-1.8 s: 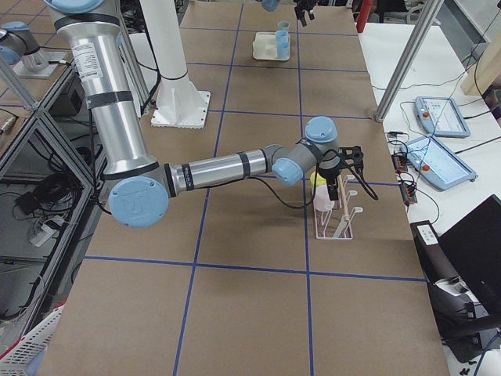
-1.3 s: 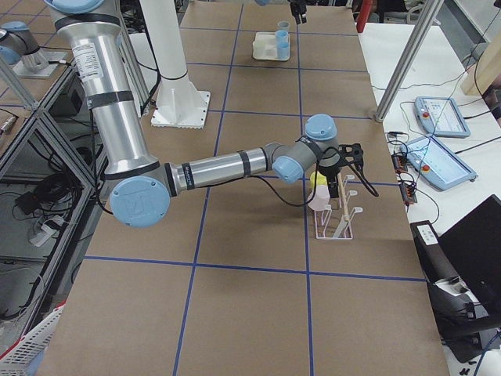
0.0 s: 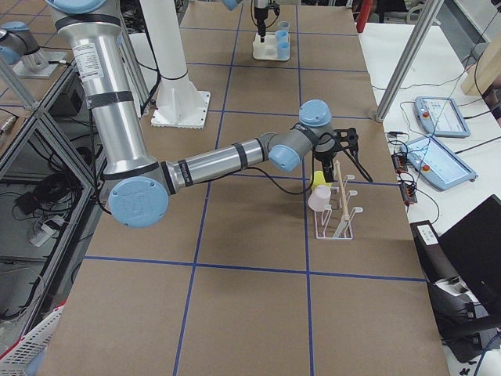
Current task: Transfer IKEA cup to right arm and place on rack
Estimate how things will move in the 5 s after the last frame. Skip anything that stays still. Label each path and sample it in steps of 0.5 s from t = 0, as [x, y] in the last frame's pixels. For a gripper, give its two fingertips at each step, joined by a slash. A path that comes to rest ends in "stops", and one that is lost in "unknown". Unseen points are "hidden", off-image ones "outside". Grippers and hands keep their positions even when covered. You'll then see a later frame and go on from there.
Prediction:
white cup: [260, 49] [260, 49] [260, 49] [264, 45] [268, 42] [272, 39] [280, 37] [285, 36] [280, 34] [276, 32] [271, 30]
robot's left gripper: [259, 36]/[261, 43] [258, 37]/[260, 44] [258, 41]/[260, 47] [256, 43]/[256, 43] [259, 33]/[259, 33] [270, 35]/[270, 35] [279, 37]/[280, 37] [280, 39]/[281, 38] [275, 38]/[275, 37] [268, 37]/[269, 36] [264, 36]/[264, 36]
robot's right gripper: [330, 160]/[332, 181] [322, 152]/[324, 174] [321, 152]/[322, 174] [320, 152]/[321, 173] [317, 141]/[316, 162] [301, 112]/[298, 133] [284, 83]/[281, 105] [279, 58]/[275, 80] [272, 40]/[270, 63] [272, 27]/[269, 50] [271, 25]/[268, 47]

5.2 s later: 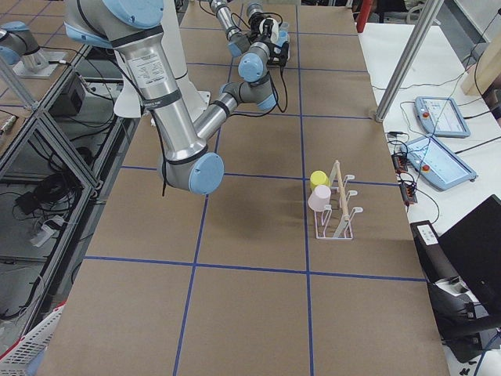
white cup: [269, 30] [269, 30] [269, 29] [270, 32] [280, 49] [295, 75] [309, 112] [314, 150] [318, 188] [320, 205] [321, 205]
robot's left gripper: [263, 36]/[263, 36] [262, 37]/[262, 36] [260, 38]/[263, 35] [257, 40]/[270, 25] [273, 36]/[285, 20] [292, 28]/[300, 16] [304, 11]/[309, 4] [309, 5]/[312, 1] stops
robot's right gripper: [271, 24]/[268, 46] [271, 26]/[269, 43] [271, 25]/[269, 41] [271, 25]/[269, 41] [276, 35]/[276, 51] [295, 68]/[297, 85] [319, 95]/[322, 112] [338, 129]/[341, 147] [326, 179]/[331, 196] [323, 195]/[329, 212] [325, 193]/[331, 209]

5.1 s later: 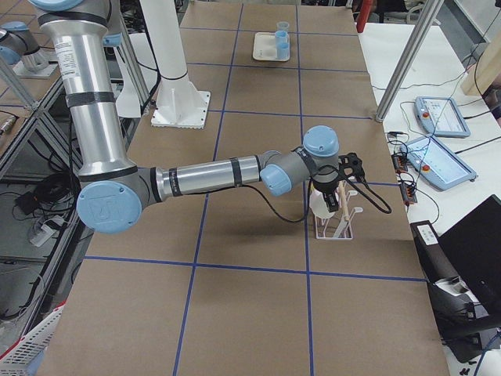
white cup: [321, 204] [324, 207] [325, 211] stops
grey cup: [283, 29] [283, 29] [283, 29] [283, 29] [283, 29] [283, 29] [283, 29] [283, 29] [282, 29] [283, 24] [286, 14]
robot's left gripper: [306, 4]/[309, 3] [306, 4]/[309, 2] [305, 4]/[308, 2] [303, 5]/[306, 4] [298, 5]/[299, 8] [291, 8]/[292, 13] [283, 17]/[284, 24] [281, 24]/[282, 28] [279, 29]/[279, 29] [280, 25]/[280, 25] [283, 13]/[283, 13]
robot's right gripper: [325, 192]/[331, 208] [327, 193]/[333, 209] [328, 195]/[334, 211] [327, 192]/[335, 214] [326, 189]/[335, 211] [312, 181]/[318, 203] [306, 178]/[311, 200] [306, 176]/[311, 199] [307, 175]/[312, 197] [307, 172]/[312, 193] [312, 156]/[316, 177]

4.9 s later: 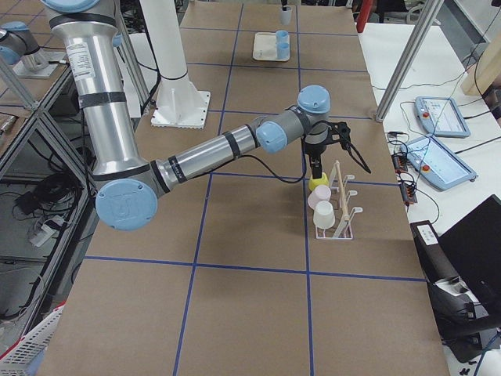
grey cup: [286, 15] [286, 9] [285, 20] [284, 33] [281, 41] [275, 37] [271, 37] [268, 36] stops
robot's left gripper: [283, 15]/[283, 15] [283, 6]/[283, 6] [284, 10]/[284, 10] [285, 30]/[285, 29] [279, 46]/[279, 46] [272, 45]/[272, 45] [266, 42]/[266, 41] [262, 44]/[263, 43] [259, 46]/[260, 45] stops
robot's right gripper: [311, 158]/[315, 180] [310, 137]/[311, 158] [300, 109]/[297, 131] [289, 82]/[285, 105] [281, 61]/[278, 84] [276, 42]/[274, 65] [270, 33]/[268, 55] [267, 31]/[265, 53] [266, 29]/[265, 51] stops

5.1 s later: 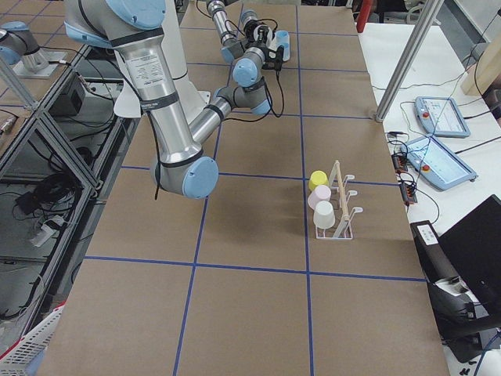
grey cup: [264, 36] [265, 38] [276, 48] [305, 77] [334, 107] [351, 132] [361, 155] [359, 163] [356, 171] [353, 176] [350, 180]
robot's left gripper: [258, 45]/[258, 44] [257, 48]/[265, 36] [273, 46]/[283, 28] [295, 41]/[304, 29] [310, 25]/[316, 20] [314, 14]/[318, 13] [317, 8]/[318, 11] [313, 7]/[314, 11] [310, 7]/[311, 12] [308, 8]/[309, 13] [296, 16]/[298, 22]
robot's right gripper: [267, 31]/[265, 48] [266, 31]/[265, 48] [277, 40]/[275, 57] [308, 70]/[309, 88] [335, 95]/[338, 111] [354, 121]/[358, 136] [364, 145]/[368, 159] [364, 157]/[367, 171] [359, 161]/[362, 176] [355, 163]/[358, 178] [352, 161]/[355, 178]

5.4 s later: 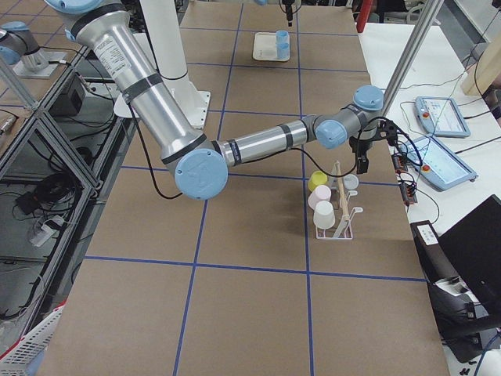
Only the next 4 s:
light blue cup: [281, 38] [281, 38] [281, 38] [280, 38] [284, 34] [289, 29] [293, 24] [290, 31] [287, 38]
robot's left gripper: [286, 21]/[288, 28] [280, 26]/[281, 32] [278, 31]/[278, 36] [278, 35]/[278, 36] [279, 32]/[279, 32] [283, 18]/[283, 19] [290, 17]/[290, 17] [290, 27]/[290, 27] [277, 45]/[277, 44]
robot's right gripper: [355, 152]/[360, 171] [361, 140]/[365, 161] [352, 132]/[355, 155] [342, 124]/[343, 148] [334, 122]/[335, 144] [325, 111]/[323, 132] [309, 95]/[306, 116] [295, 84]/[291, 105] [286, 70]/[282, 92]

